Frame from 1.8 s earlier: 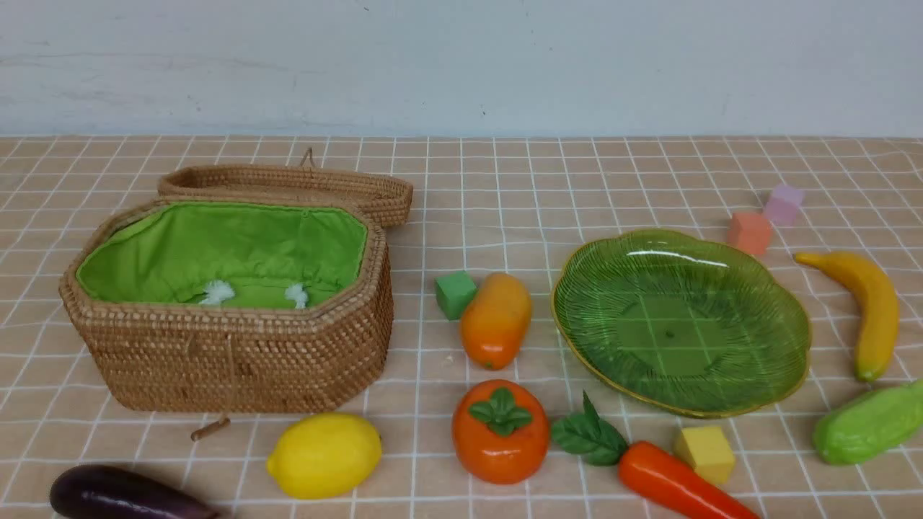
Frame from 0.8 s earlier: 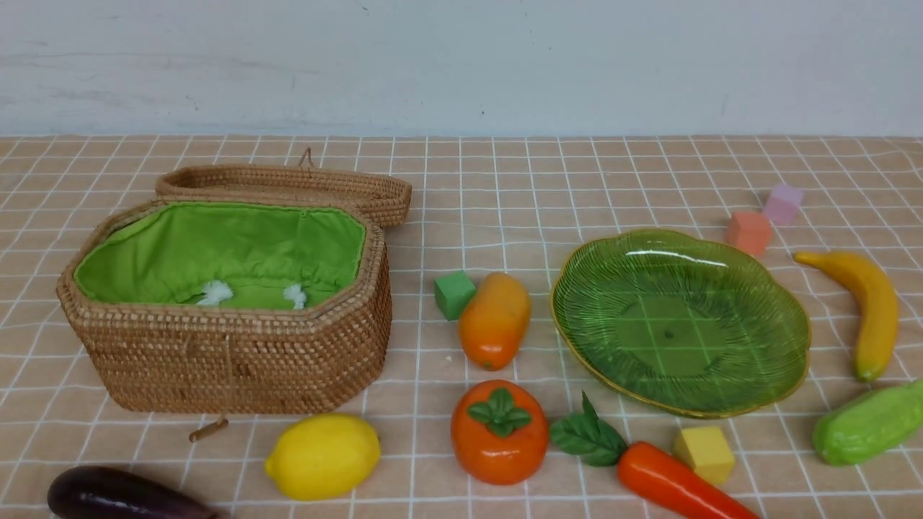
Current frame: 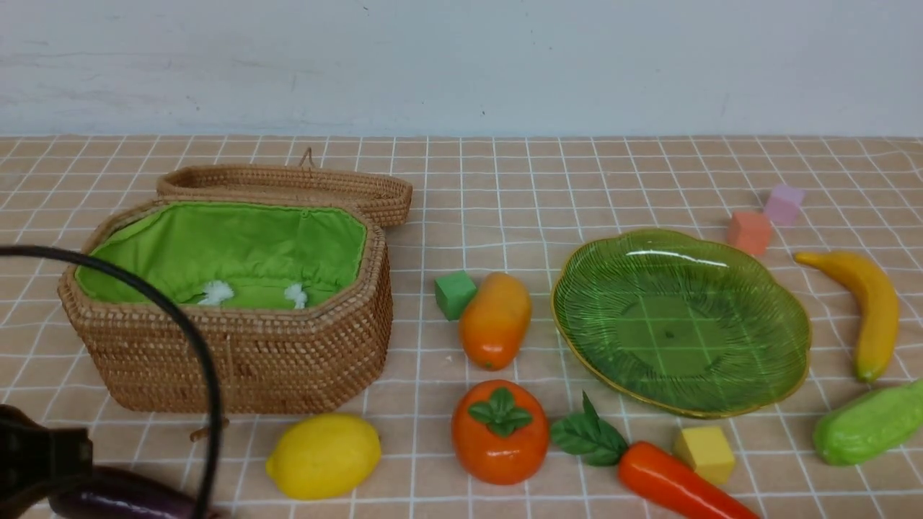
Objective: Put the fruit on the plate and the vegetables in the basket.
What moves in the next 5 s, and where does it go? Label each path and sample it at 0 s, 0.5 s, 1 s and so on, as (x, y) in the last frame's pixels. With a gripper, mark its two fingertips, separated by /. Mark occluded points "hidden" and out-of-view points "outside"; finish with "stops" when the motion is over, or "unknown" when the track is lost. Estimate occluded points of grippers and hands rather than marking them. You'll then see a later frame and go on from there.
purple eggplant: (136, 500) (136, 500) (136, 500) (130, 490) (160, 371) (222, 239) hidden hidden hidden hidden hidden
robot's left gripper: (77, 468)/(77, 468) (184, 516)/(184, 516) (163, 501)/outside (160, 485)/outside (112, 291)/(122, 344) (207, 185)/(221, 247) (265, 314)/(290, 356) (324, 425)/(348, 513) (325, 416)/(342, 493) (345, 461)/(346, 462) (319, 446)/(339, 489)

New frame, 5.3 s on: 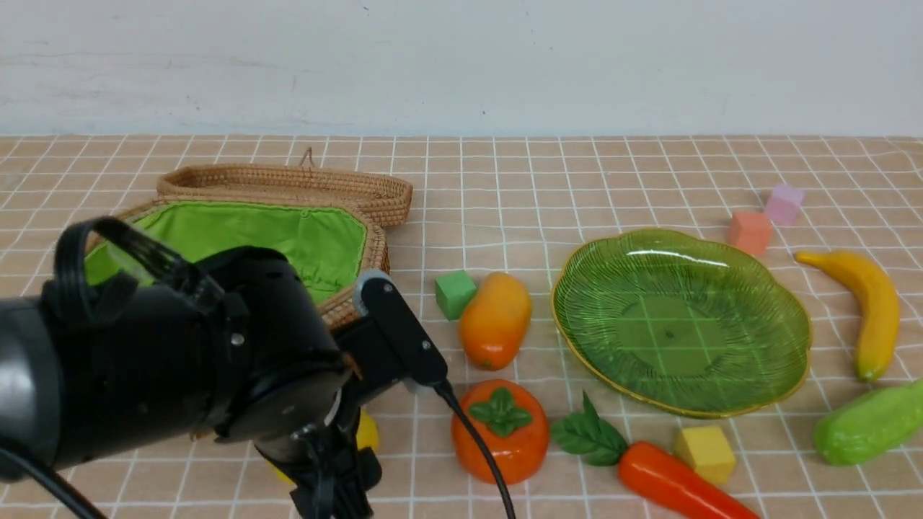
yellow lemon: (323, 450) (322, 456) (320, 448) (320, 448) (441, 412) (682, 303) (699, 317) (709, 316) (707, 318) (707, 321) (715, 325)
orange mango: (495, 320) (495, 320) (495, 320) (495, 320) (495, 320) (495, 320) (495, 320) (494, 315) (489, 290) (496, 273) (554, 289)
robot's left gripper: (302, 408)/(339, 479) (319, 398)/(353, 468) (318, 412)/(345, 482) (315, 418)/(343, 484) (440, 349)/(492, 408) (677, 284)/(722, 330) (675, 287)/(726, 336) (499, 292)/(550, 326) (483, 317)/(528, 350) (484, 230)/(534, 263) (603, 306)/(653, 351)

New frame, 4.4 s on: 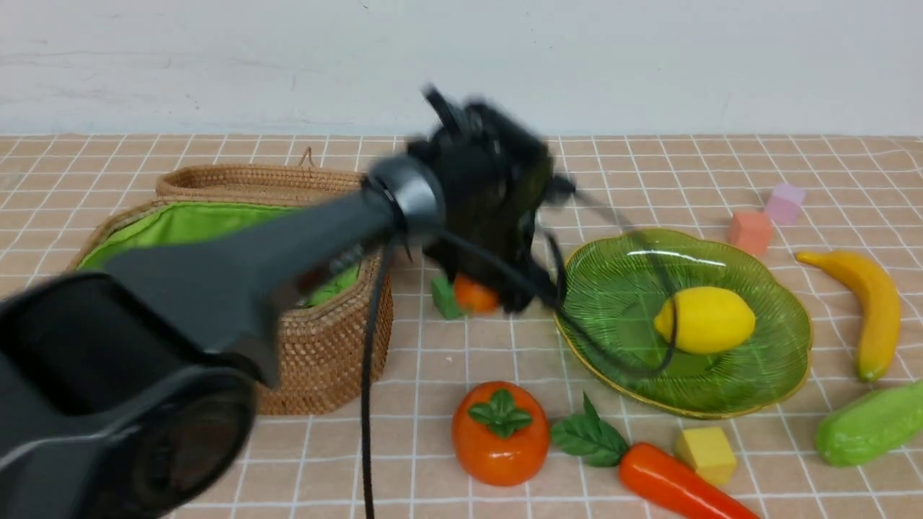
yellow lemon: (705, 320) (714, 324) (722, 328) (728, 332) (728, 332) (728, 332) (728, 332) (728, 332) (751, 336) (759, 333) (759, 333)
orange mango: (485, 270) (542, 286) (600, 302) (646, 317) (646, 316) (646, 316) (646, 316) (648, 316) (676, 320) (684, 321) (685, 321)
orange persimmon: (500, 431) (500, 431) (500, 431) (500, 431) (500, 431) hidden hidden (600, 290) (600, 307) (610, 313) (611, 313)
robot's left gripper: (466, 269)/(513, 301) (611, 298)/(655, 337) (562, 268)/(601, 293) (501, 380)/(501, 380) (500, 400)/(546, 468) (496, 401)/(519, 462) (492, 381)/(519, 437) (608, 265)/(642, 305) (601, 280)/(643, 320) (600, 230)/(660, 278) (477, 273)/(477, 273)
robot's right gripper: outside outside outside outside outside outside outside outside outside outside (863, 458)/(879, 447)

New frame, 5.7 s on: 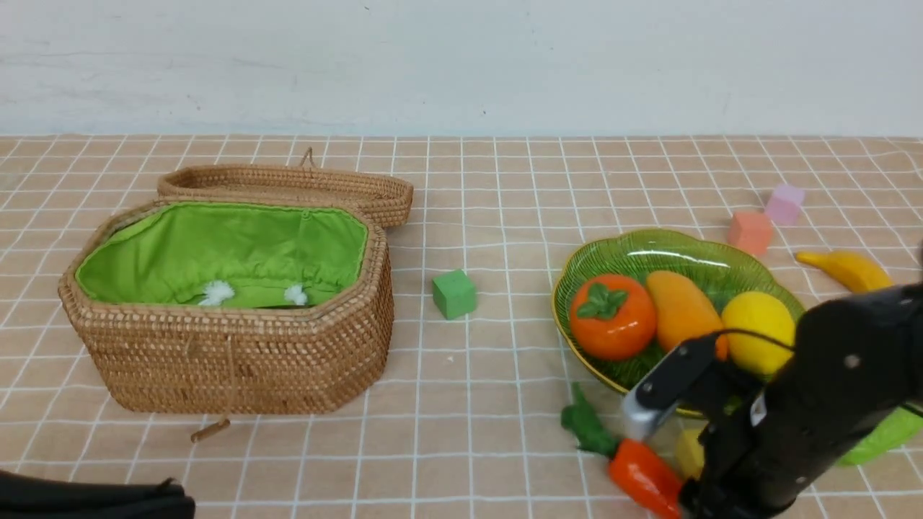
purple eggplant: hidden hidden hidden hidden (249, 305) (251, 308) (251, 308) (251, 308) (241, 305) (231, 301) (231, 301)
carrot with green leaves: (649, 476) (483, 405) (316, 334) (216, 291) hidden hidden hidden hidden hidden hidden hidden
green gourd: (874, 422) hidden hidden hidden (874, 422) (872, 426) (756, 355) (473, 164) (307, 209) (286, 303) (286, 303)
robot's left gripper: (177, 505)/(177, 505) (122, 473)/(122, 473) (39, 364)/(39, 364) (75, 351)/(75, 351) (156, 425)/(156, 425) (157, 427)/(157, 427) (156, 430)/(156, 430) (47, 394)/(47, 394) (38, 390)/(38, 390) (102, 340)/(102, 340) (167, 397)/(167, 397)
robot's right gripper: outside/(703, 509) outside/(641, 490) (269, 218)/(287, 189) (325, 203)/(365, 154) (834, 279)/(849, 280) (852, 396)/outside (825, 448)/(883, 474) (455, 187)/(503, 178) (217, 213)/(266, 173) (435, 53)/(462, 34) (912, 255)/outside

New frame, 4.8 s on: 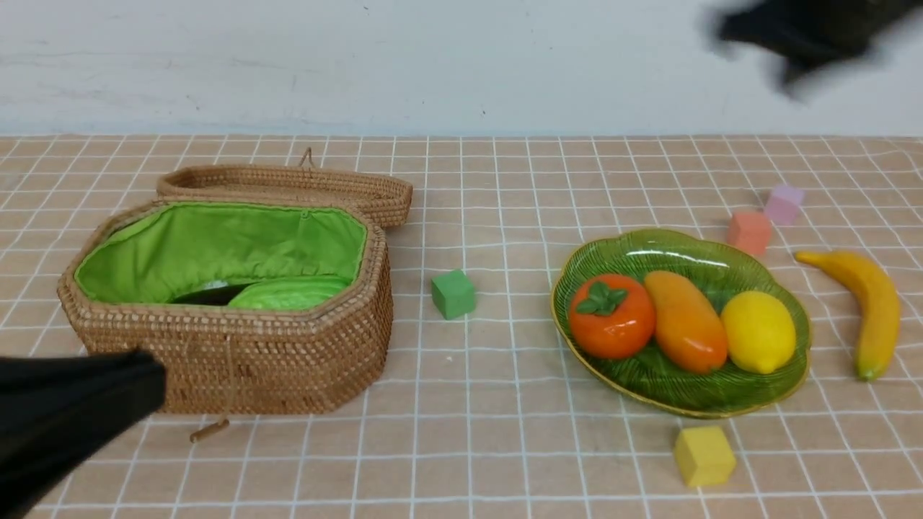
yellow banana: (868, 303) (868, 303) (799, 251) (707, 223) (683, 249) (676, 278) stops
robot's left gripper: (149, 370)/(149, 370) (172, 407)/(172, 407) (174, 432)/(174, 432) (184, 446)/(185, 447) (187, 451)/(188, 452) (174, 429)/(174, 429) outside outside outside stops
robot's right gripper: (771, 96)/(778, 94) (891, 316)/outside (855, 340)/(890, 349) (712, 258)/(731, 239) (700, 272)/(719, 229) (789, 183)/(813, 172) outside outside outside outside outside

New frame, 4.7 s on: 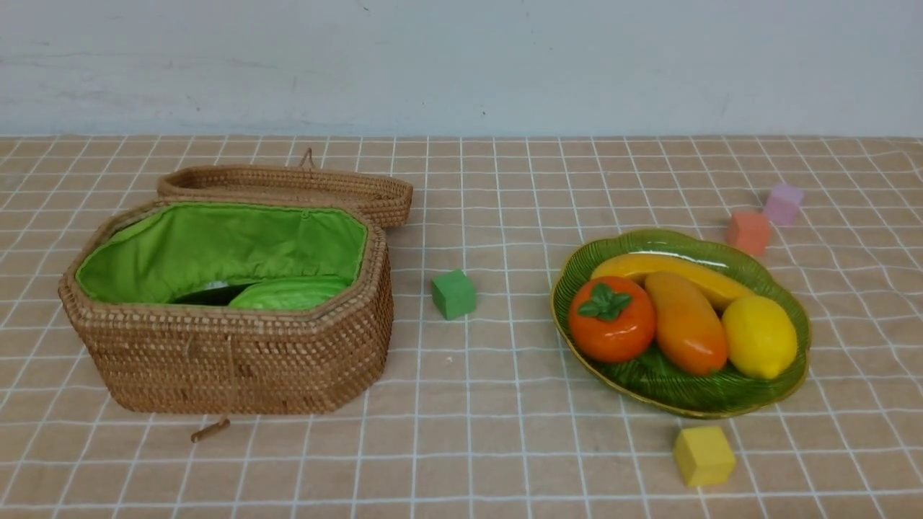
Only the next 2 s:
robot's left gripper: outside outside (23, 517)/(23, 517) outside outside

